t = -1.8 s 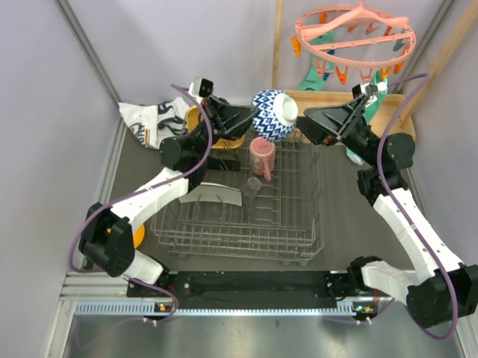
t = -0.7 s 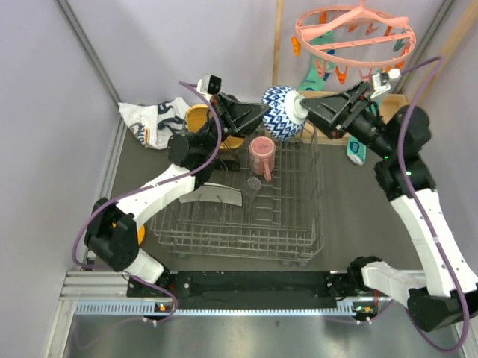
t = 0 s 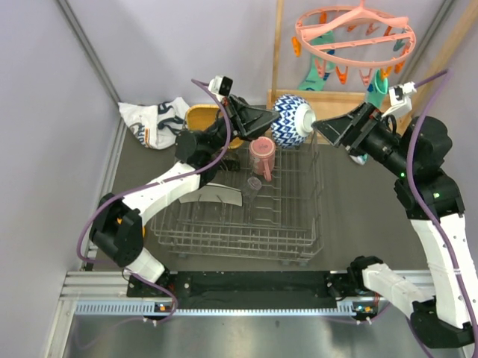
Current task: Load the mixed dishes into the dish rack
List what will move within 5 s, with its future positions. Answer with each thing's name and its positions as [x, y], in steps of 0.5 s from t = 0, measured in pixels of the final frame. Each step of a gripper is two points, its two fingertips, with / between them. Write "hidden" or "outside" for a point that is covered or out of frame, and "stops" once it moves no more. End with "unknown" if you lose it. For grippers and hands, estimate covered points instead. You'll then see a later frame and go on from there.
blue and white zigzag bowl: [291, 121] [292, 121] [295, 125] [299, 130] [303, 127] [306, 126] [307, 129] [308, 132] [308, 134] stops
robot's left gripper: [280, 112]/[279, 112] [280, 113]/[279, 113] [283, 119]/[283, 119] [289, 125]/[288, 125] [295, 124]/[295, 124] [296, 120]/[296, 120] [299, 125]/[298, 125] [299, 126]/[299, 126] [300, 128]/[299, 128] [300, 130]/[300, 130] [300, 132]/[300, 132]
robot's right gripper: [315, 123]/[331, 130] [317, 127]/[333, 133] [317, 125]/[333, 130] [315, 125]/[330, 130] [314, 128]/[330, 133] [314, 131]/[330, 136] [315, 131]/[330, 136] [316, 131]/[330, 136] [317, 133]/[329, 137] stops

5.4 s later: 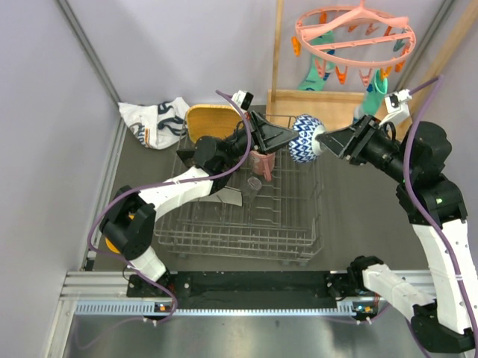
blue and white zigzag bowl: [307, 139] [306, 141] [305, 146] [307, 149] [308, 150] [308, 151] [306, 152] [302, 157] [296, 168] [292, 188] [294, 202]
robot's left gripper: [299, 133]/[299, 133] [301, 135]/[296, 132] [304, 140]/[301, 137] [306, 143]/[303, 140] [304, 141]/[301, 138] [301, 141]/[296, 138] [266, 135]/[262, 131] [236, 131]/[233, 128] [228, 132]/[225, 128] stops
robot's right gripper: [319, 136]/[327, 138] [318, 138]/[326, 140] [318, 139]/[326, 142] [319, 141]/[328, 144] [320, 141]/[329, 143] [321, 140]/[330, 143] [317, 141]/[326, 144] [310, 144]/[319, 147] [298, 156]/[309, 157] [293, 179]/[304, 177] [292, 195]/[304, 191]

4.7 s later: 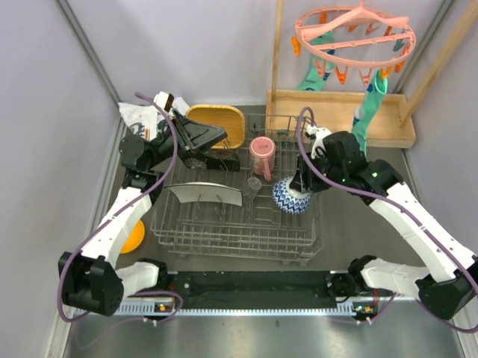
blue and white zigzag bowl: [292, 196] [295, 206] [292, 210] [287, 217] [281, 224] [272, 224] [262, 226] [254, 232] [250, 233] [247, 233] [244, 232]
robot's left gripper: [226, 132]/[224, 129] [226, 132]/[223, 128] [225, 134]/[223, 130] [223, 133]/[220, 129] [221, 134]/[219, 130] [203, 129]/[203, 121] [179, 128]/[180, 117] [173, 130]/[175, 118] stops
robot's right gripper: [292, 185]/[303, 182] [294, 197]/[305, 193] [290, 200]/[301, 196] [284, 209]/[295, 203] [278, 218]/[288, 211] [268, 221]/[278, 212] [254, 221]/[264, 212] [245, 224]/[254, 214] [240, 225]/[249, 215] [235, 228]/[244, 217] [235, 228]/[244, 217]

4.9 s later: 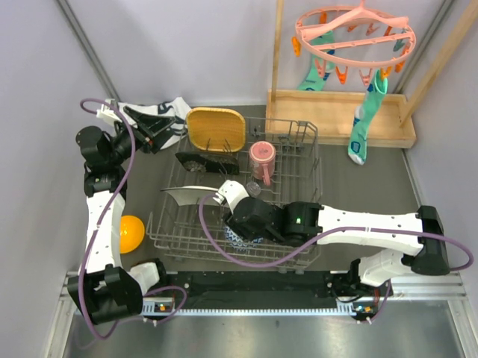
blue and white zigzag bowl: [244, 233] [244, 231] [238, 234] [235, 236] [232, 234] [230, 235] [229, 236] [227, 237] [223, 241] stops
robot's right gripper: [235, 228]/[244, 217] [235, 228]/[243, 216] [232, 230]/[239, 218] [232, 231]/[237, 219] [224, 229]/[228, 216] [226, 230]/[230, 218] [221, 232]/[224, 220] [218, 234]/[222, 223] [214, 231]/[214, 231] [213, 229]/[215, 223] [217, 213]/[223, 200]

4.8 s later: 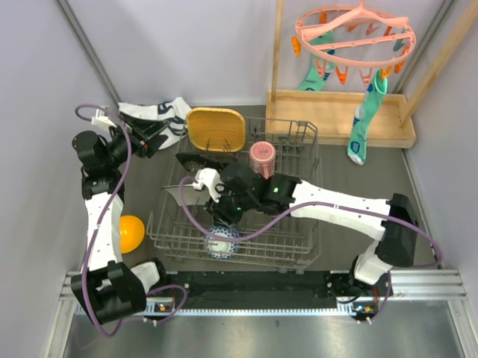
yellow bowl: [126, 234] [126, 234] [126, 234] [126, 234] [126, 234] [126, 234] [125, 233] [124, 233] [122, 216] [122, 177] [135, 136]
robot's left gripper: [167, 135]/[168, 121] [153, 137]/[160, 122] [137, 194]/[147, 173] [128, 216]/[136, 195] [126, 224]/[133, 206] [127, 227]/[133, 210] [130, 226]/[134, 215] [129, 223]/[131, 217] [127, 204]/[127, 204] [120, 166]/[120, 166] [122, 114]/[122, 114]
robot's right gripper: [214, 223]/[218, 213] [232, 196]/[241, 181] [248, 201]/[259, 187] [255, 205]/[266, 192] [254, 206]/[265, 193] [255, 208]/[266, 196] [257, 209]/[268, 196] [257, 209]/[269, 196] [259, 208]/[271, 196] [261, 199]/[274, 188] [283, 169]/[300, 162]

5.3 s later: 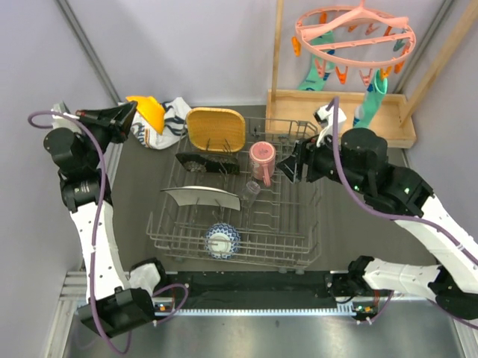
yellow bowl: [147, 113] [169, 107] [188, 122] [215, 129] [217, 127] [218, 126] [217, 124] [217, 124] [217, 124] [216, 125] [214, 131]
robot's left gripper: [135, 102]/[135, 102] [154, 98]/[154, 98] [170, 116]/[170, 116] [200, 122]/[200, 122] [203, 120]/[203, 120] [204, 119]/[204, 119] [204, 117]/[204, 117] [204, 117]/[204, 117] [205, 117]/[205, 117] [204, 116]/[204, 116] [207, 120]/[202, 116]
robot's right gripper: [278, 163]/[295, 155] [256, 149]/[272, 139] [244, 122]/[255, 116] [228, 111]/[238, 109] [229, 112]/[239, 109] [229, 116]/[237, 114] [226, 118]/[234, 117] [225, 119]/[232, 118] [225, 120]/[230, 119] [224, 119]/[228, 119] [223, 123]/[227, 123]

